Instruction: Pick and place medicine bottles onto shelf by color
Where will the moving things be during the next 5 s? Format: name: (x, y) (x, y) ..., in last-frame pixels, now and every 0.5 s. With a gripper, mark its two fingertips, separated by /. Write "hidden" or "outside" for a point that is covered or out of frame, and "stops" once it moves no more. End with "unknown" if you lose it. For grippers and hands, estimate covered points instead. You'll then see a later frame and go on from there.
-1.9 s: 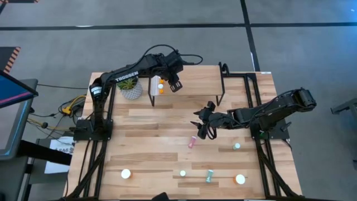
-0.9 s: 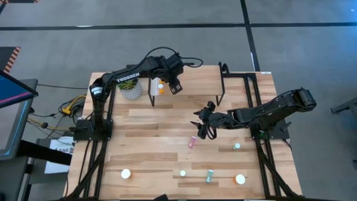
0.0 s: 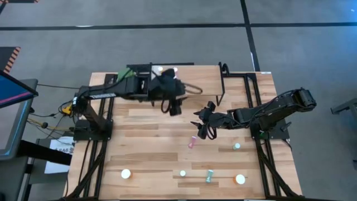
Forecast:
robot's left gripper: (185, 87)/(186, 96) (179, 102)/(181, 111) (171, 112)/(172, 120) (169, 118)/(170, 126) (168, 124)/(168, 132) stops
robot's right gripper: (190, 122)/(194, 114) (192, 123)/(195, 115) (191, 123)/(195, 115) (192, 129)/(196, 122) (192, 136)/(196, 130) (192, 140)/(197, 135) (192, 139)/(197, 134) (191, 143)/(196, 139) (190, 141)/(196, 137) (188, 144)/(195, 141) (190, 146)/(197, 142)

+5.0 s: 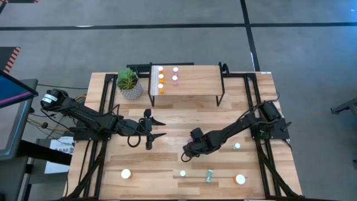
pink medicine bottle: (191, 142) (191, 142) (189, 141) (185, 139) (180, 138) (179, 136) (178, 134) (177, 132) (177, 130) stops
robot's left gripper: (166, 125)/(166, 133) (166, 125)/(166, 133) (166, 125)/(166, 133) (167, 128)/(167, 136) (168, 128)/(167, 136) (168, 129)/(167, 138) (172, 126)/(171, 134) (176, 128)/(176, 136) (177, 125)/(176, 136) (177, 122)/(176, 133) (177, 120)/(177, 131)
robot's right gripper: (190, 146)/(197, 142) (192, 147)/(198, 143) (193, 146)/(196, 143) (186, 143)/(188, 140) (182, 141)/(184, 137) (180, 141)/(182, 137) (179, 138)/(180, 134) (179, 137)/(180, 132) (178, 135)/(179, 131) stops

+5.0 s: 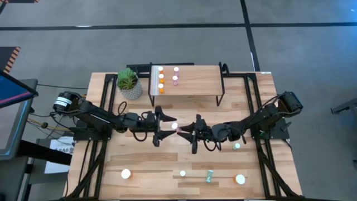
robot's left gripper: (177, 120)/(177, 131) (178, 118)/(178, 129) (178, 120)/(179, 128) (178, 122)/(178, 128) (178, 123)/(178, 127) (176, 122)/(176, 125) (176, 125)/(176, 128) stops
robot's right gripper: (177, 133)/(178, 128) (177, 130)/(178, 126) (177, 130)/(178, 126) (177, 130)/(178, 126) (177, 132)/(178, 125) (180, 132)/(182, 124) (178, 126)/(181, 118) (177, 126)/(178, 118) (176, 127)/(176, 116) (171, 130)/(171, 120) (171, 130)/(171, 120)

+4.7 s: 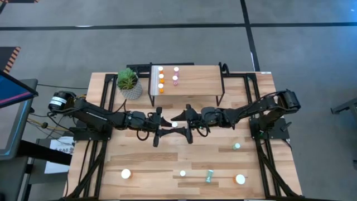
pink medicine bottle: (175, 126) (175, 126) (175, 126) (175, 124) (175, 120) (175, 113) (175, 106) (176, 100) (176, 95) (176, 89) (175, 87)
robot's left gripper: (175, 127)/(175, 131) (175, 127)/(175, 131) (175, 127)/(175, 130) (175, 125)/(175, 131) (171, 118)/(172, 126) (167, 115)/(169, 123) (167, 116)/(168, 124) (165, 119)/(167, 128) (163, 123)/(165, 131) (152, 116)/(154, 124) (150, 114)/(151, 123)
robot's right gripper: (170, 130)/(171, 120) (171, 129)/(171, 120) (171, 127)/(171, 122) (171, 127)/(171, 122) (170, 121)/(171, 117) (170, 113)/(171, 108) (171, 105)/(172, 101) (172, 102)/(173, 97) (170, 98)/(172, 93) (173, 86)/(175, 82) (169, 88)/(171, 84)

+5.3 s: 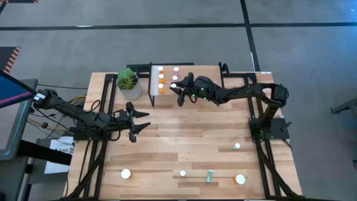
robot's right gripper: (169, 87)/(171, 83) (170, 88)/(172, 84) (171, 88)/(173, 83) (171, 88)/(174, 82) (171, 87)/(175, 80) (177, 85)/(180, 78) (184, 122)/(185, 113) (197, 141)/(198, 132) (222, 139)/(226, 132) (232, 141)/(237, 135) (235, 146)/(240, 140)

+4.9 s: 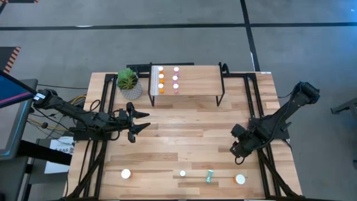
teal medicine bottle: hidden hidden hidden hidden hidden (219, 125) (205, 99) hidden hidden hidden hidden
robot's right gripper: (234, 146)/(239, 140) (235, 147)/(240, 141) (235, 148)/(240, 142) (236, 148)/(239, 144) (234, 147)/(238, 144) (218, 129)/(220, 125) (204, 96)/(207, 92) (194, 75)/(196, 71) (193, 72)/(196, 68) stops

